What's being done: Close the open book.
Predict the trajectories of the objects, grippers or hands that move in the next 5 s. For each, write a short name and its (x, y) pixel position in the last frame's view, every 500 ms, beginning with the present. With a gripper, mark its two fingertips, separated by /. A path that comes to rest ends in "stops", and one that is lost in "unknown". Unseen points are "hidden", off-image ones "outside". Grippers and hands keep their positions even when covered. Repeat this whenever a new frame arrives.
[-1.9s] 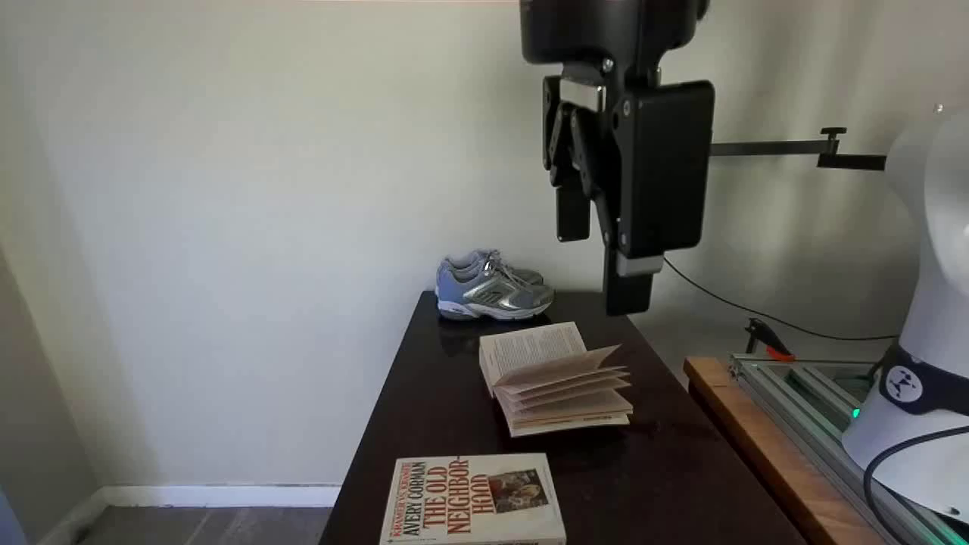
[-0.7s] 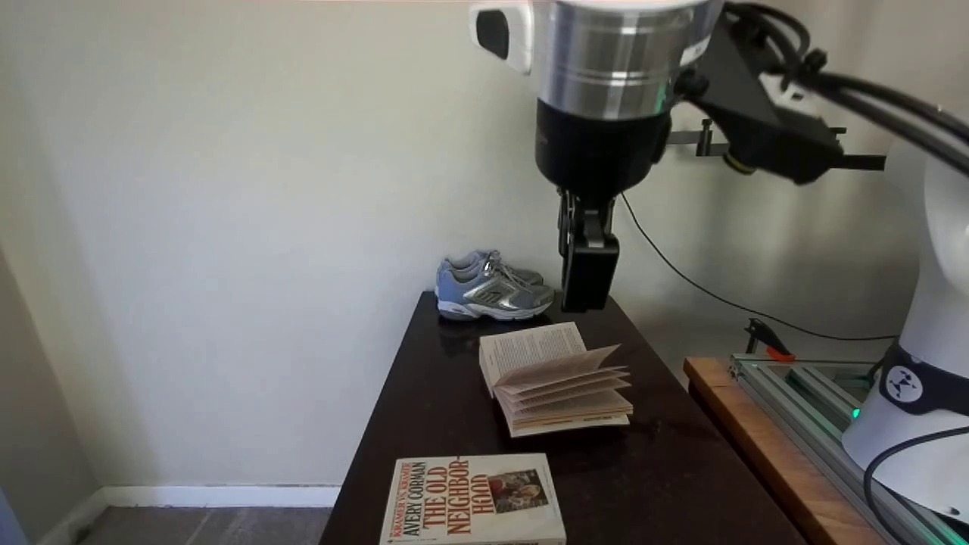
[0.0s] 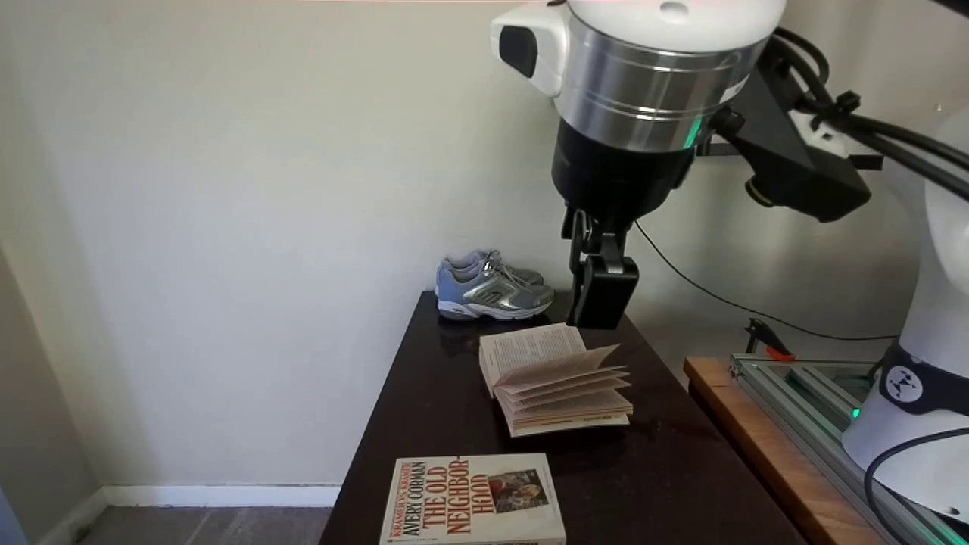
gripper: (569, 237)/(572, 315) (567, 257)/(568, 337) (565, 311)/(560, 390) (578, 311)/(578, 388) (574, 317)/(574, 396) (576, 327)/(576, 397) (566, 340)/(572, 407) (580, 368)/(593, 435) (588, 358)/(601, 423) (587, 349)/(601, 412) (590, 348)/(605, 411)

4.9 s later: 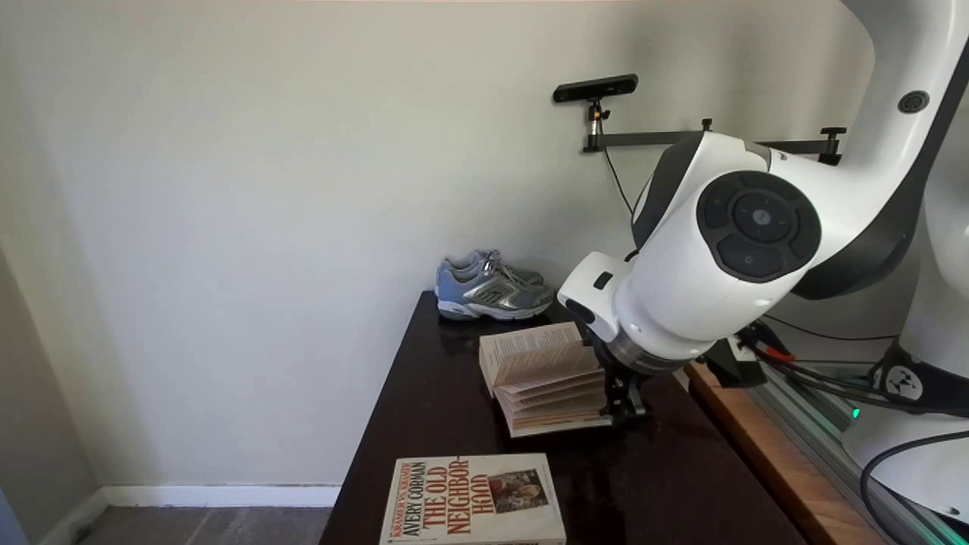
gripper: (588, 347)/(603, 410) (591, 353)/(608, 416) (591, 354)/(608, 415) (594, 372)/(602, 401) (591, 364)/(598, 392) (581, 340)/(595, 400) (579, 347)/(595, 411) (575, 357)/(592, 421) (571, 353)/(588, 416) (570, 349)/(586, 411) (565, 354)/(581, 417)

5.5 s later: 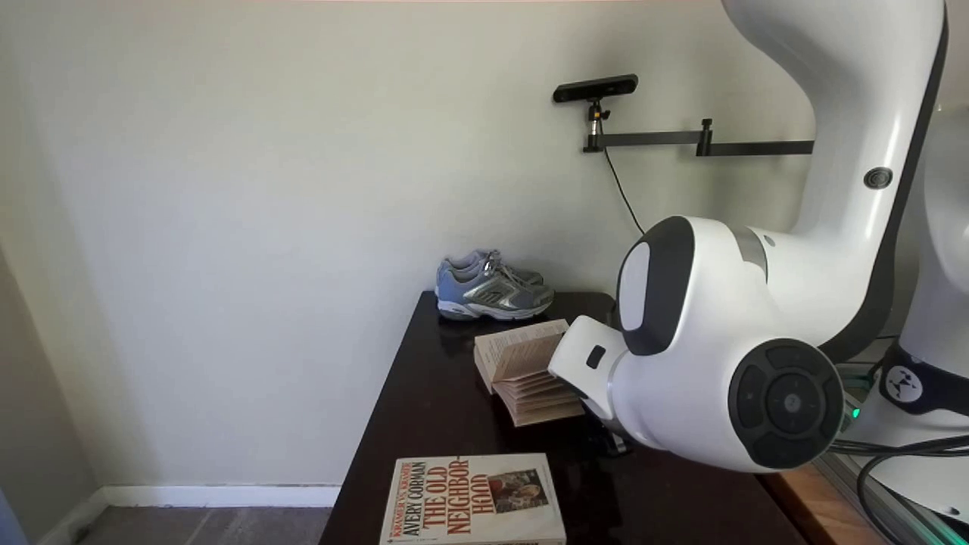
purple paperback book: (539, 372) (538, 371) (533, 363) stops
gripper: (564, 359)/(579, 422) (563, 353)/(576, 415) (557, 329)/(565, 390) (559, 306)/(560, 366) (572, 292)/(569, 349) (580, 284)/(573, 339) (593, 284)/(583, 338) (595, 267)/(582, 321) (596, 258)/(582, 311) (591, 271)/(574, 324) (562, 298)/(539, 349)

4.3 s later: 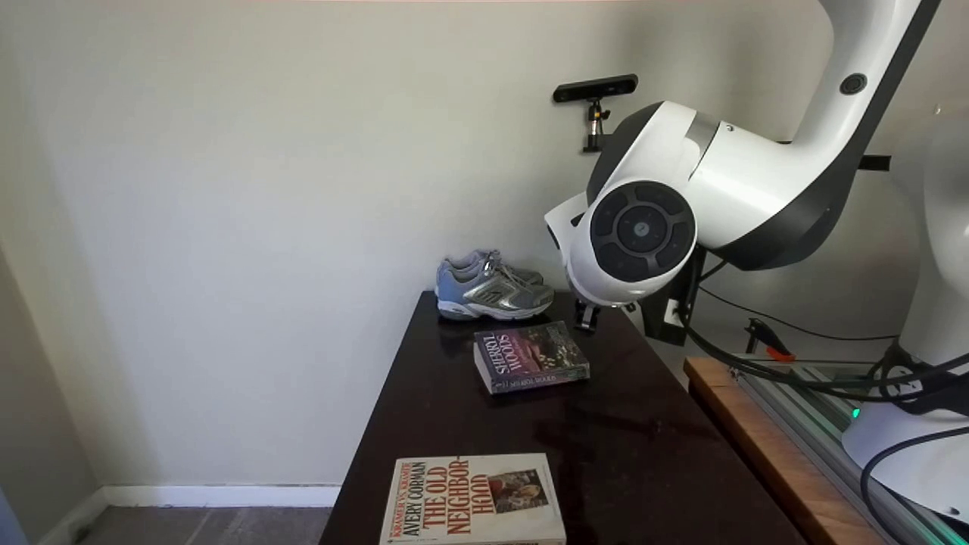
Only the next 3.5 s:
gripper: (594, 262)/(579, 314) (574, 290)/(552, 342) (546, 315)/(526, 364) (542, 327)/(531, 377) (551, 332)/(546, 383) (570, 303)/(567, 353) (582, 289)/(583, 340) (585, 285)/(586, 339)

